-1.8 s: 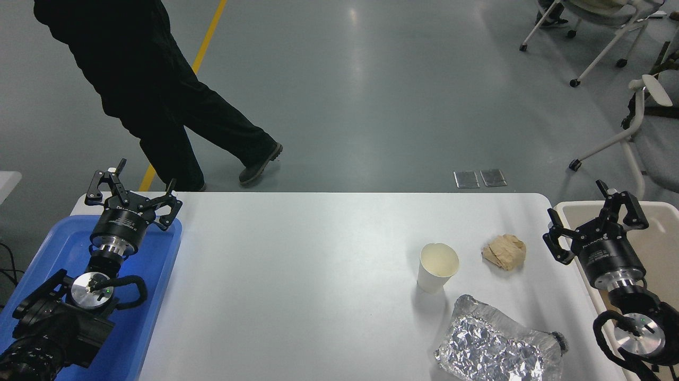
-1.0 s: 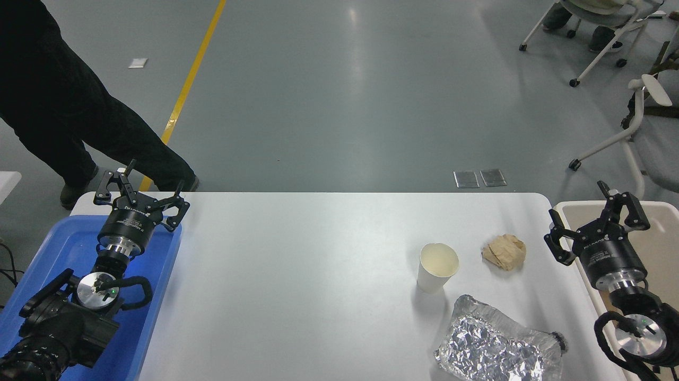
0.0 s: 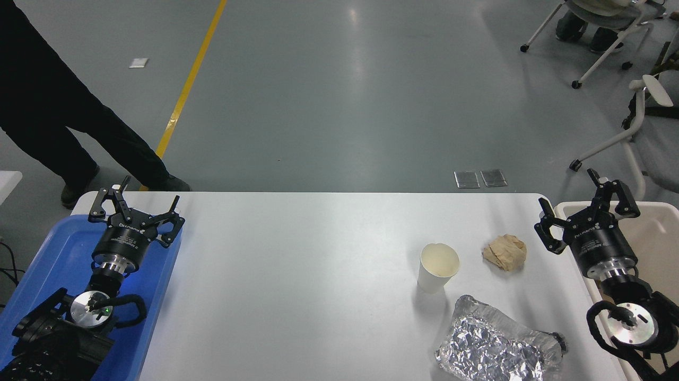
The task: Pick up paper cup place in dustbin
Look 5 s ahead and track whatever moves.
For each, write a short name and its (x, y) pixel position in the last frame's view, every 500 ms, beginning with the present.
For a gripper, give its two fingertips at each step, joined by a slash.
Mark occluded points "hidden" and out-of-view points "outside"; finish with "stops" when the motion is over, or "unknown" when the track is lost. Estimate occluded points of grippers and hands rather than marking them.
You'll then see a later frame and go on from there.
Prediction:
robot's right gripper: (586, 173)/(542, 200) (581, 163)/(537, 191) (587, 120)/(543, 155) (591, 85)/(567, 132) (594, 99)/(587, 146) (574, 171)/(582, 212) (544, 238)/(578, 268) (531, 270)/(579, 283) (529, 298)/(577, 305) (516, 309)/(558, 309) (512, 311)/(553, 312)

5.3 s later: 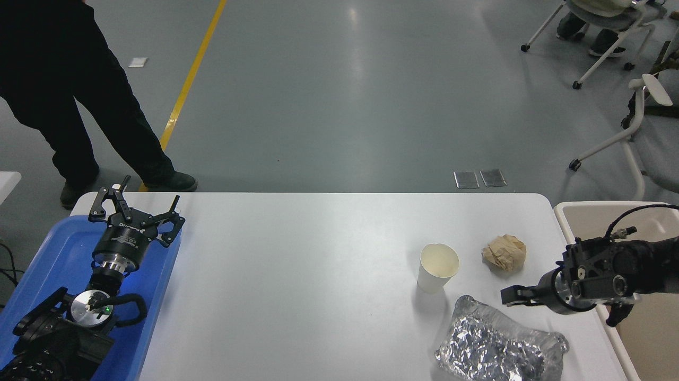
white paper cup: (437, 267) (437, 267) (437, 267) (437, 267) (437, 267) (437, 267) (437, 267) (438, 267) (444, 268) (456, 259) (477, 215)
robot's right gripper: (510, 305)/(554, 306) (531, 281)/(581, 282) (522, 248)/(580, 258) (466, 203)/(523, 216) (448, 210)/(502, 222) (434, 232)/(481, 238) (435, 259)/(476, 260) (457, 263)/(457, 263) (460, 266)/(460, 266) (481, 262)/(481, 262) (504, 212)/(504, 212)

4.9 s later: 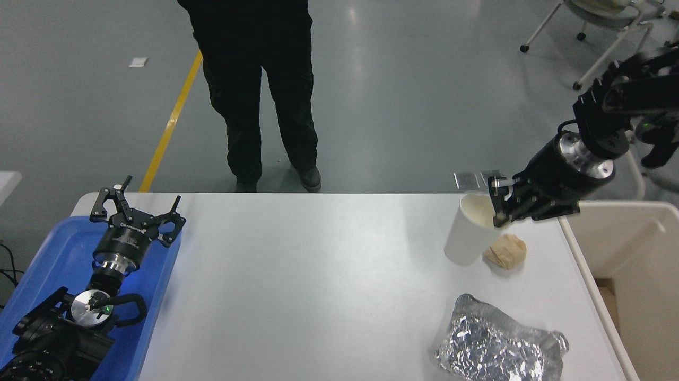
white paper cup: (473, 229) (501, 179) (554, 164) hidden hidden (669, 278) (672, 281) (662, 304) (637, 357) stops
robot's right gripper: (500, 229)/(500, 229) (520, 178)/(520, 178) (632, 170)/(632, 170) outside outside outside outside outside outside (673, 281)/outside (601, 270)/(657, 301)

